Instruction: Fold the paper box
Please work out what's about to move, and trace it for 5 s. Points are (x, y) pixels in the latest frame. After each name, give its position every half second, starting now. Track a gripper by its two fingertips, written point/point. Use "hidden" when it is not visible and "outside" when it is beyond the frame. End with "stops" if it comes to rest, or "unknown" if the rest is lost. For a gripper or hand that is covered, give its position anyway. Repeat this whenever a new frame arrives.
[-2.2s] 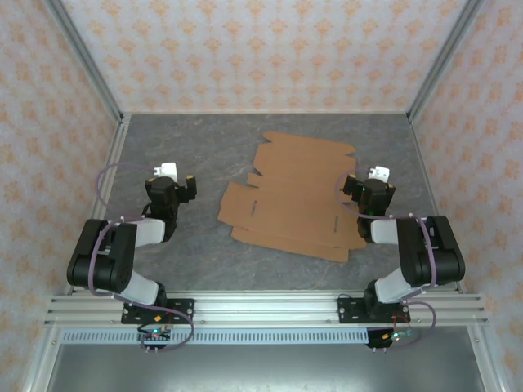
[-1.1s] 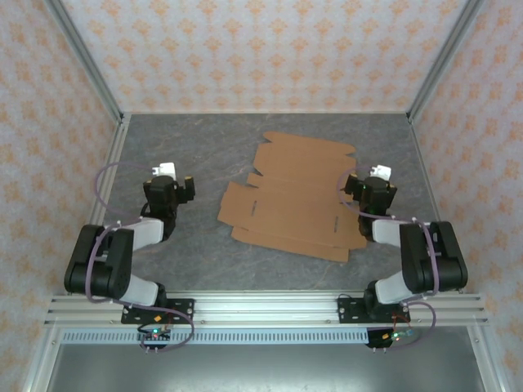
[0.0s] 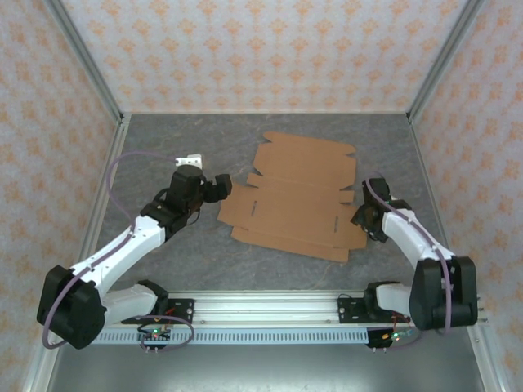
brown cardboard box blank: (296, 197) (297, 190) (285, 159) (260, 162) (251, 157) (245, 157) (239, 159) (233, 161) (222, 172) (218, 180) (221, 180)
robot's left gripper: (198, 181)/(225, 178) (190, 182)/(218, 178) (191, 168)/(218, 167) (210, 147)/(235, 155) (254, 100)/(273, 117) (273, 104)/(286, 128) (282, 115)/(289, 135) (285, 123)/(287, 128) (286, 126)/(287, 126) (260, 110)/(260, 110) (258, 112)/(258, 113)
robot's right gripper: (362, 221)/(379, 232) (360, 220)/(360, 220) (339, 159)/(340, 159) (317, 159)/(317, 159) (309, 140)/(309, 140) (306, 139)/(306, 139) (303, 142)/(303, 142) (305, 143)/(305, 143) (300, 139)/(309, 129) (313, 135)/(334, 129) (299, 154)/(314, 151)

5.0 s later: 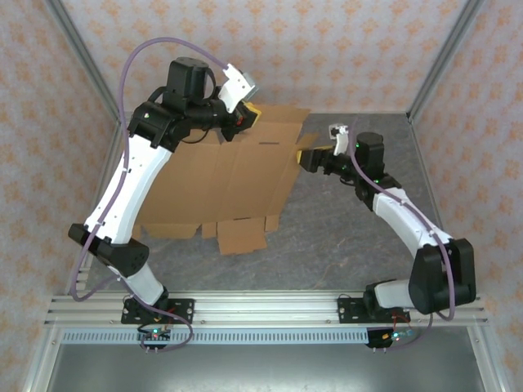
brown cardboard box blank: (221, 180) (219, 179) (218, 176) (227, 187) (237, 194) (246, 201) (245, 200) (245, 198) (245, 193) (250, 188) (259, 186)
robot's left gripper: (258, 112)/(258, 113) (254, 109)/(254, 109) (245, 106)/(246, 106) (243, 110)/(243, 110) (244, 126)/(245, 126) (240, 137)/(247, 140) (237, 138)/(245, 142) (228, 137)/(243, 143) (204, 135)/(224, 140) (177, 167)/(199, 166) (171, 203)/(192, 199)
robot's right gripper: (298, 154)/(313, 151) (284, 166)/(291, 163) (290, 165)/(290, 165) (300, 165)/(301, 165) (306, 172)/(306, 172) (309, 172)/(310, 172) (306, 169)/(306, 169) (306, 168)/(307, 168) (307, 165)/(307, 165) (311, 167)/(312, 167) (319, 160)/(319, 160)

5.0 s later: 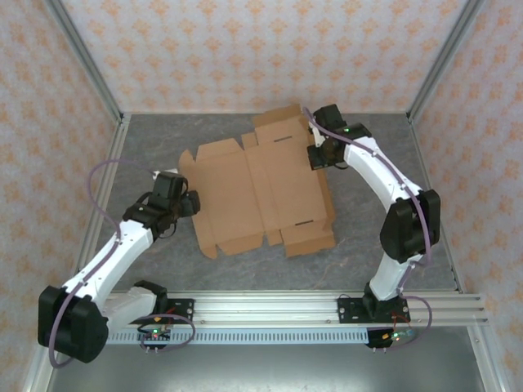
brown cardboard box blank: (259, 186) (268, 178) (274, 177) (273, 178) (266, 182) (261, 188) (261, 193) (264, 196) (264, 195) (261, 191) (259, 189)
robot's left gripper: (171, 203)/(192, 199) (199, 214)/(210, 211) (228, 212)/(230, 211) (227, 215)/(227, 215) (221, 226)/(226, 224) (181, 207)/(202, 204) (205, 169)/(223, 172) (223, 157)/(234, 162) (218, 164)/(228, 167) (236, 171)/(245, 169) (256, 186)/(258, 185)
robot's right gripper: (319, 160)/(319, 160) (315, 145)/(315, 145) (309, 137)/(309, 137) (303, 135)/(303, 135) (293, 136)/(293, 136) (288, 139)/(288, 139) stops

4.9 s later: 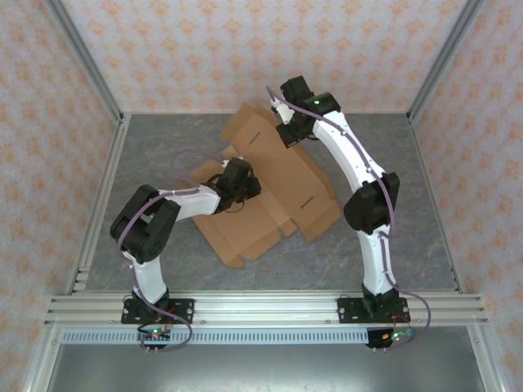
brown cardboard box blank: (259, 189) (258, 189) (253, 191) (253, 195) (253, 199) (255, 199) (256, 199) (259, 204) (265, 205) stops
robot's left gripper: (254, 186)/(257, 185) (260, 186)/(262, 185) (263, 187)/(265, 187) (260, 191)/(262, 191) (262, 196)/(266, 194) (243, 202)/(250, 200) (238, 221)/(240, 221) (250, 222)/(250, 222) (263, 223)/(263, 223) (244, 201)/(250, 201) (218, 227)/(220, 227)
robot's right gripper: (289, 137)/(289, 137) (282, 140)/(282, 140) (268, 143)/(268, 143) (270, 146)/(270, 146) (267, 148)/(267, 148) (269, 141)/(269, 141) (266, 142)/(266, 142) (252, 154)/(252, 153) (258, 151)/(258, 151) (261, 155)/(261, 155) (264, 143)/(264, 143)

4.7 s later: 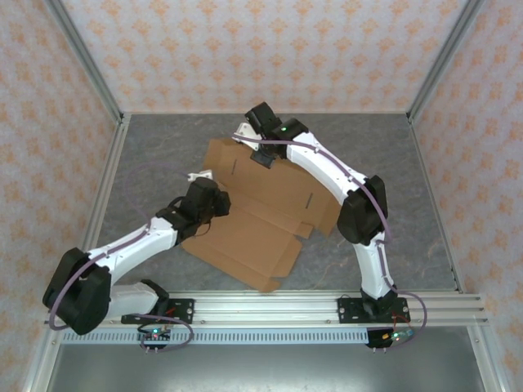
robot's left gripper: (220, 199)/(226, 198) (223, 233)/(223, 233) (230, 230)/(231, 230) (230, 225)/(231, 225) (219, 211)/(220, 210) (190, 181)/(193, 180) (186, 164)/(191, 161) (187, 167)/(194, 165) (189, 156)/(198, 154) (209, 158)/(215, 154) (207, 159)/(213, 156)
robot's right gripper: (263, 152)/(263, 151) (262, 140)/(262, 140) (256, 153)/(256, 153) (257, 158)/(257, 158) (258, 157)/(258, 157) (258, 157)/(258, 157) (259, 157)/(259, 157) (258, 158)/(259, 158) (257, 161)/(257, 161) (255, 163)/(255, 163) (253, 165)/(253, 164)

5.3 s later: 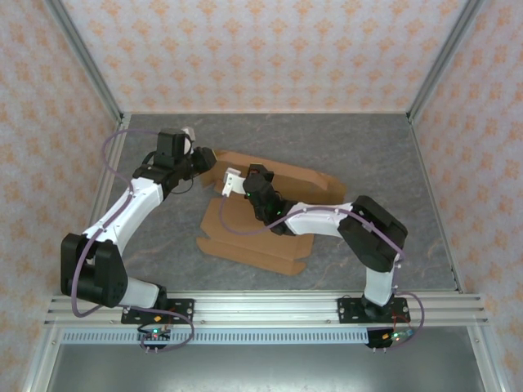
robot's left gripper: (207, 160)/(213, 157) (203, 159)/(209, 157) (216, 158)/(221, 156) (220, 155)/(228, 153) (222, 163)/(232, 161) (227, 162)/(233, 159) (226, 161)/(231, 159) (224, 161)/(231, 159) (211, 160)/(223, 157) (185, 191)/(192, 187) (202, 199)/(209, 196)

